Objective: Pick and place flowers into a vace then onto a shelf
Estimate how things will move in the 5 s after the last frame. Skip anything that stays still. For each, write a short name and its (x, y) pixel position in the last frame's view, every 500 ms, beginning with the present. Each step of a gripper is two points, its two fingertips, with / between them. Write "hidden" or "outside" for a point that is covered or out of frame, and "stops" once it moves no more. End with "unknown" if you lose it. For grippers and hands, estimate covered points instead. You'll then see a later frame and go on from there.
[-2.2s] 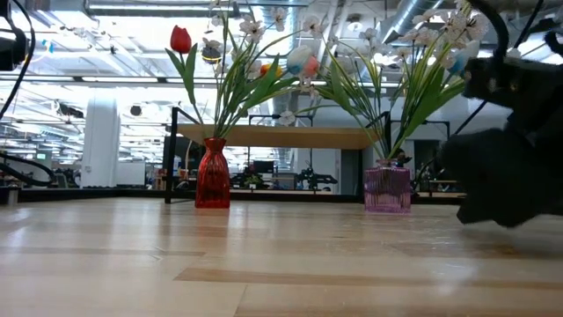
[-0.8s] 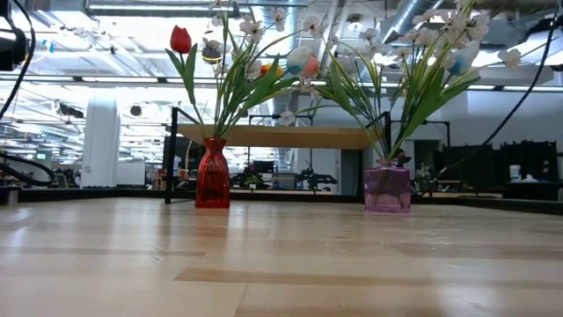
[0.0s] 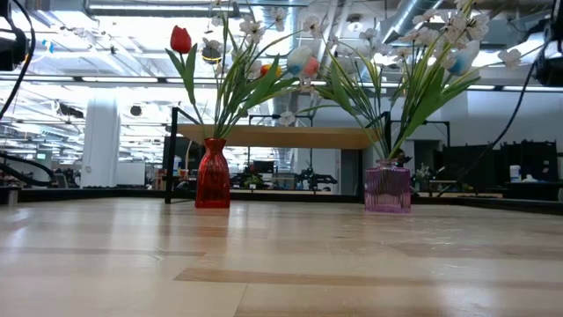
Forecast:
robot's right gripper: outside outside outside (518, 79)/(523, 87) (492, 72)/(498, 80) (486, 72)/(493, 78) (465, 82)/(474, 84) (469, 120)/(478, 120) (459, 112)/(467, 114) (483, 112)/(493, 113) (484, 151)/(492, 149)

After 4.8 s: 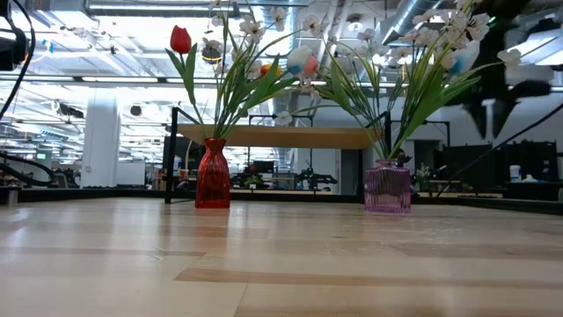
robot's right gripper: (485, 136)/(495, 136) (482, 154)/(490, 152) (472, 106)/(481, 107) (473, 98)/(476, 100) (461, 101)/(462, 104) (449, 100)/(453, 104) (487, 121)/(487, 123) (520, 113)/(519, 112) (511, 84)/(508, 86) (546, 65)/(542, 71) outside

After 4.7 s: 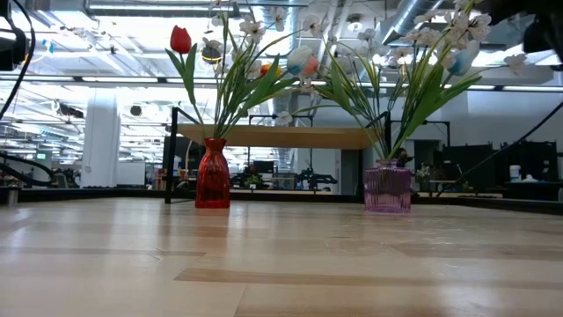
robot's right gripper: outside outside outside outside (543, 136)/(561, 138) (507, 204)/(535, 199) (458, 219)/(488, 216) (426, 212)/(455, 207) (412, 206)/(441, 201) (398, 203)/(427, 198) (380, 202)/(406, 197)

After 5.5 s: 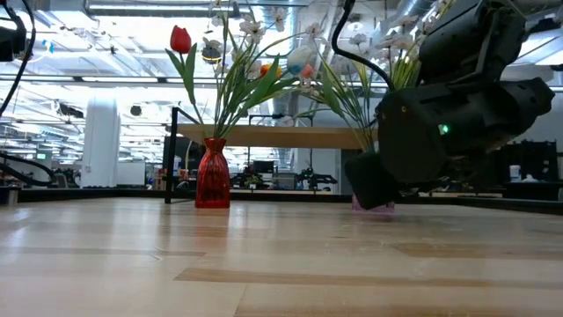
purple glass vase: (373, 187) (372, 187) (372, 187) (372, 187) (372, 187) (372, 187) (372, 187) (371, 187) (369, 187) (367, 186) (364, 177)
robot's right gripper: (369, 192)/(394, 185) (358, 193)/(382, 184) (375, 177)/(402, 177) (435, 132)/(448, 137) (435, 175)/(443, 181) (401, 180)/(414, 184) (392, 200)/(407, 200) (378, 200)/(395, 199) (365, 193)/(380, 191) (362, 188)/(374, 187) (359, 182)/(371, 182)

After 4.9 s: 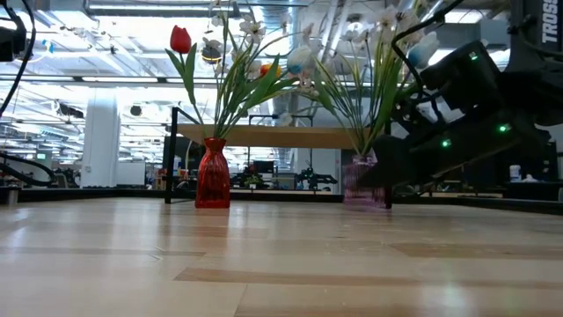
purple glass vase: (365, 182) (361, 156) (358, 130) (354, 103) (350, 90) (344, 99) (337, 110) stops
robot's right gripper: (360, 184)/(371, 183) (357, 163)/(368, 165) (359, 129)/(370, 133) (348, 96)/(359, 99) (346, 83)/(357, 86) (344, 95)/(355, 98) (331, 116)/(343, 118) (333, 119)/(347, 120) (329, 116)/(344, 117) (328, 116)/(344, 117) (337, 108)/(351, 110)

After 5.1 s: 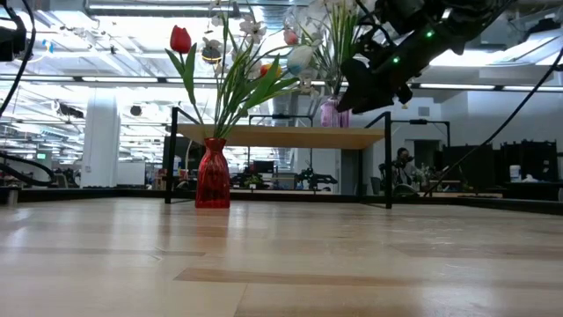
robot's left gripper: outside outside outside outside outside (182, 128)/(197, 123) (199, 160)/(216, 161) (200, 145)/(216, 149) (178, 70)/(190, 67) (165, 106)/(183, 108) (154, 121)/(171, 123)
robot's right gripper: (337, 110)/(352, 112) (344, 111)/(358, 113) (369, 94)/(380, 98) (416, 82)/(420, 91) (473, 81)/(468, 93) (511, 57)/(497, 77) (539, 44)/(513, 68) (534, 44)/(511, 68) (521, 49)/(502, 71) (514, 47)/(498, 69) (501, 44)/(490, 66)

